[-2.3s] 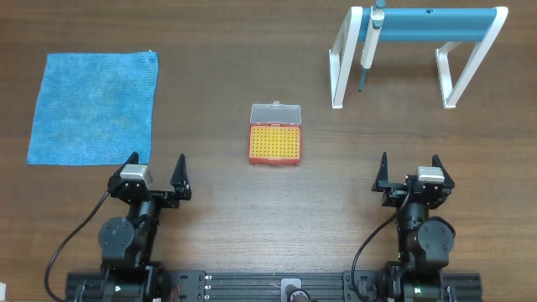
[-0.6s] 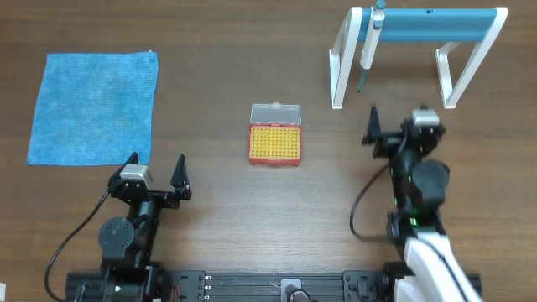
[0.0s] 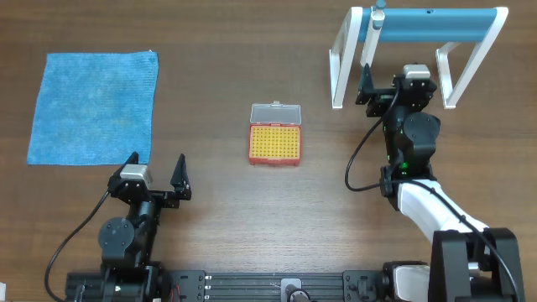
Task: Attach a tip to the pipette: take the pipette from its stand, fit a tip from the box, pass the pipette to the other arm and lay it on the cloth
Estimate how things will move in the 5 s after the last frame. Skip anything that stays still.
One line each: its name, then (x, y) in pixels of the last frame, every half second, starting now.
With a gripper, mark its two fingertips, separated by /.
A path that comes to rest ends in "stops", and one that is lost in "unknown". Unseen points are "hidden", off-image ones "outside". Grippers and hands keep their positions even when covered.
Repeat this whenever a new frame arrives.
white and blue pipette: (371, 43) (371, 43) (371, 43) (372, 43) (385, 41) (386, 40) (386, 41) (389, 48) (385, 50) (342, 87) (299, 109)
robot's right gripper: (368, 63)/(412, 62) (360, 51)/(402, 47) (359, 50)/(401, 47) (359, 43)/(399, 40) (377, 41)/(382, 41) (379, 40)/(384, 39) (378, 42)/(383, 42) (379, 52)/(384, 51) (377, 56)/(382, 56) (318, 105)/(323, 103) (276, 106)/(280, 102)

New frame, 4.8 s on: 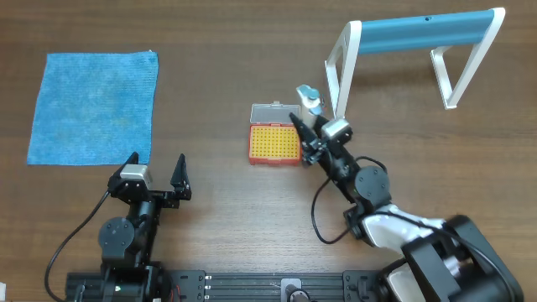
white and blue pipette: (310, 114) (282, 101) (279, 103) (274, 99) (275, 99) (275, 99) (276, 99) (275, 100) (275, 104) (270, 113) (270, 91)
robot's right gripper: (290, 111)/(295, 108) (267, 100)/(271, 96) (265, 104)/(269, 101) (261, 100)/(265, 97) (263, 99)/(267, 96) (261, 101)/(265, 98) (263, 100)/(267, 97) (263, 101)/(267, 98) (263, 103)/(267, 100) (260, 111)/(263, 107) (256, 89)/(260, 84)

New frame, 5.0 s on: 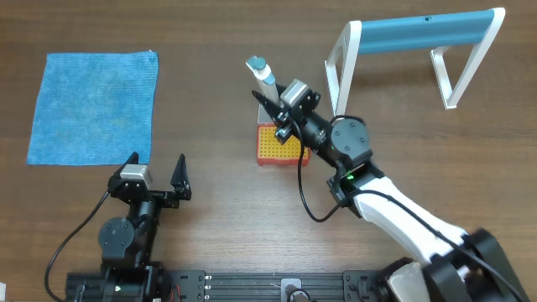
white and blue pipette: (270, 91) (268, 97) (275, 111) (276, 120) (270, 127) (266, 132) (263, 135) (261, 136) (260, 135) (238, 127) (162, 98)
yellow pipette tip: hidden hidden (274, 182) (267, 195) (266, 204) (266, 211) (267, 214) (268, 215) (270, 213) (260, 197) (198, 163)
robot's left gripper: (139, 153)/(181, 156) (139, 153)/(181, 156) (143, 149)/(184, 153) (190, 166)/(188, 156) (192, 157)/(185, 148) (225, 126)/(222, 118) (259, 116)/(257, 111) (268, 118)/(267, 116) (268, 114)/(268, 114) (246, 105)/(247, 103) (160, 94)/(161, 89)
robot's right gripper: (256, 89)/(260, 84) (252, 97)/(256, 93) (261, 120)/(265, 119) (262, 125)/(265, 125) (253, 137)/(256, 137) (249, 144)/(252, 144) (249, 144)/(251, 144) (245, 149)/(248, 149) (238, 151)/(252, 150) (272, 129)/(288, 132) (276, 125)/(291, 127)

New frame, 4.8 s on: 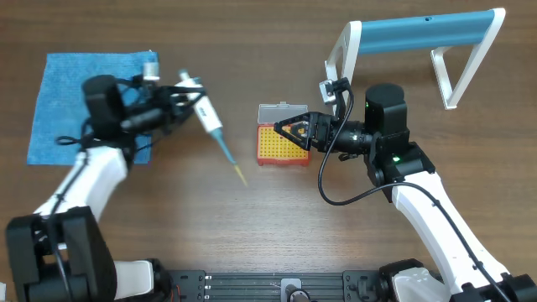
white and blue pipette: (206, 113) (96, 76) (80, 85) (80, 88) (84, 88) (91, 87) (92, 89) (90, 92) stops
yellow pipette tip: (241, 175) (134, 144) hidden hidden hidden hidden hidden hidden (72, 147) hidden hidden
robot's left gripper: (202, 95)/(203, 92) (85, 61)/(89, 57) (75, 81)/(81, 79) (81, 76)/(88, 76) (83, 79)/(89, 79) (93, 74)/(99, 74) (92, 77)/(104, 78) (82, 88)/(119, 88) (41, 44)/(90, 42) (65, 46)/(120, 39) (96, 166)/(149, 160)
robot's right gripper: (276, 127)/(290, 129) (281, 116)/(300, 121) (284, 121)/(306, 132) (280, 123)/(302, 135) (281, 123)/(302, 135) (281, 123)/(302, 135) (281, 122)/(302, 135) (280, 120)/(302, 133) (308, 99)/(341, 99) (365, 164)/(412, 152) (379, 213)/(424, 201)

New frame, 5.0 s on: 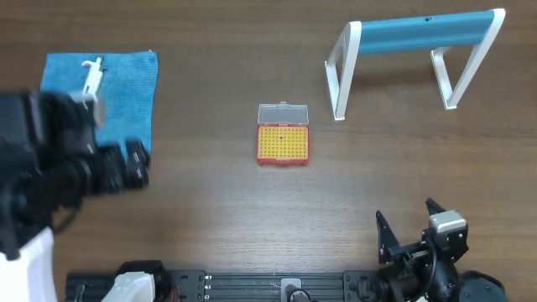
robot's left gripper: (96, 166)/(149, 160) (122, 201)/(167, 193) (117, 191)/(163, 184) (111, 142)/(158, 146) (133, 155)/(172, 152) stops
robot's right gripper: (379, 213)/(424, 201) (378, 215)/(423, 203) (378, 215)/(423, 203) (378, 215)/(423, 203) (378, 215)/(423, 203) (378, 215)/(423, 203) (378, 215)/(424, 203) (408, 205)/(457, 214) (398, 144)/(445, 145) (371, 156)/(413, 153) (371, 156)/(413, 153)

